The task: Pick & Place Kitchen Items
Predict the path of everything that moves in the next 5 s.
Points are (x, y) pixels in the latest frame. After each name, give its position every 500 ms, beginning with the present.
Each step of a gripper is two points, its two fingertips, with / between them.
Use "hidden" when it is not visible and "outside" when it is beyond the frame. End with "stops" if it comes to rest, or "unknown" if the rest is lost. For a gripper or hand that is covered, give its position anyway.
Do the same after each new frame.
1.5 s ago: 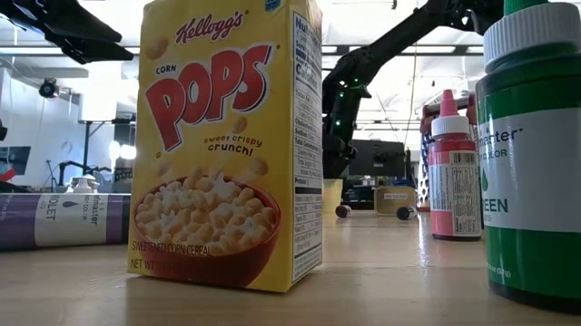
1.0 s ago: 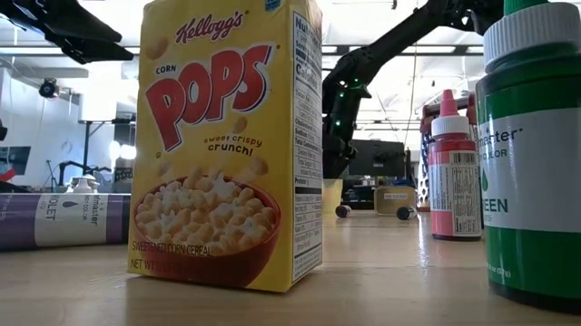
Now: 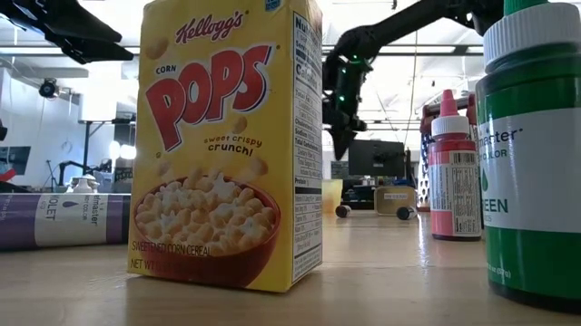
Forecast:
robot's right gripper: (340, 161)/(340, 161) (348, 181)/(348, 181) (335, 180)/(335, 180) (336, 171)/(336, 171) (304, 115)/(304, 115) (256, 112)/(256, 112) (249, 173)/(249, 173) (252, 171)/(252, 171) (301, 91)/(301, 91) (374, 50)/(374, 50) (419, 52)/(419, 52)

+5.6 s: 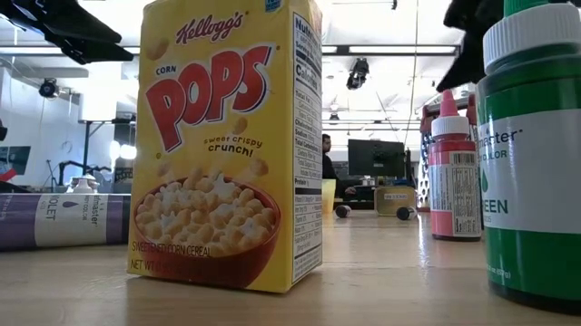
robot's left gripper: (140, 69)/(130, 55) (140, 69)/(130, 55) (140, 69)/(130, 55) (140, 69)/(130, 55) (140, 69)/(130, 55) (142, 67)/(133, 49) (153, 70)/(148, 44) (130, 109)/(136, 95) (102, 134)/(108, 136) (94, 147)/(100, 154) (82, 162)/(87, 169)
robot's right gripper: (439, 91)/(439, 91) (453, 91)/(453, 91) stops

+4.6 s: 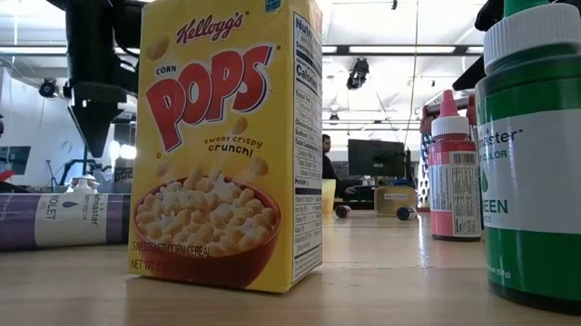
robot's left gripper: (93, 149)/(98, 156) (83, 166)/(87, 172) (72, 168)/(65, 168) (50, 146)/(26, 131) outside outside outside outside outside outside (45, 20)/outside

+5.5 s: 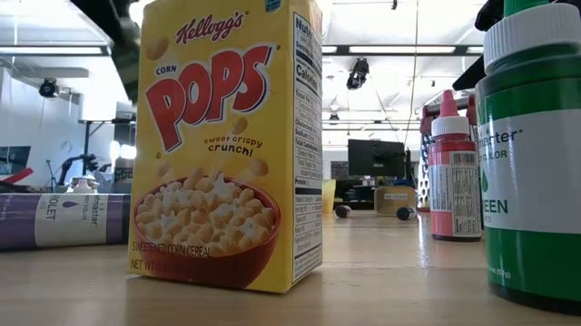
dark green bottle: (135, 76) (133, 112) (125, 132) (127, 143) (128, 154) (128, 165) (123, 174) (124, 183) stops
robot's left gripper: (138, 48)/(127, 45) (128, 96)/(128, 95) (120, 116)/(128, 117) (112, 126)/(122, 129) (120, 137)/(135, 138) (121, 143)/(140, 146) (117, 153)/(136, 158) (119, 164)/(138, 169) (116, 164)/(137, 170) (120, 151)/(139, 157) (150, 150)/(170, 149)

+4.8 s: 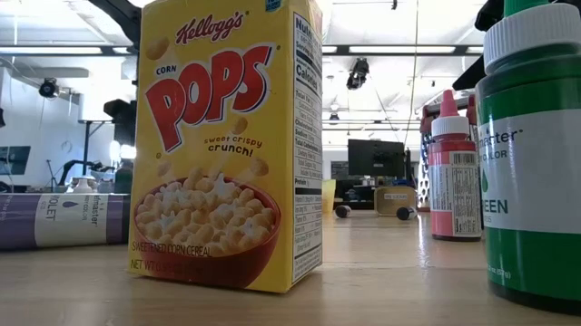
dark green bottle: (128, 186) (127, 186) (125, 186) (124, 186) (113, 185) stops
robot's left gripper: (136, 150)/(157, 151) (154, 158)/(173, 157) (139, 162)/(156, 166) (137, 162)/(152, 166) (123, 166)/(139, 171) (141, 155)/(154, 156) (153, 142)/(151, 139) (162, 155)/(161, 154) (161, 178)/(160, 177) (168, 185)/(167, 185) (156, 179)/(155, 179)

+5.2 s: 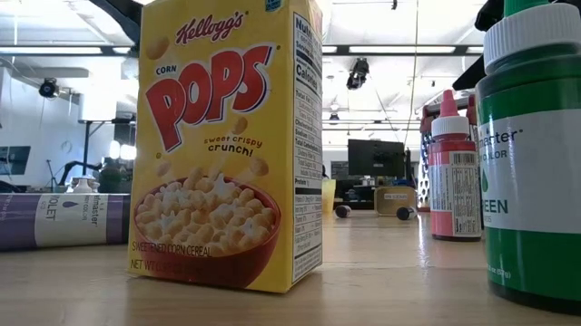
robot's left gripper: (157, 164)/(157, 164) (173, 113)/(172, 112) (182, 76)/(181, 74) (181, 72)/(179, 68) (178, 79)/(175, 75) (172, 97)/(166, 90) (174, 121)/(167, 115) (175, 151)/(162, 144) (182, 165)/(172, 164) (175, 187)/(164, 188) (179, 192)/(169, 193)

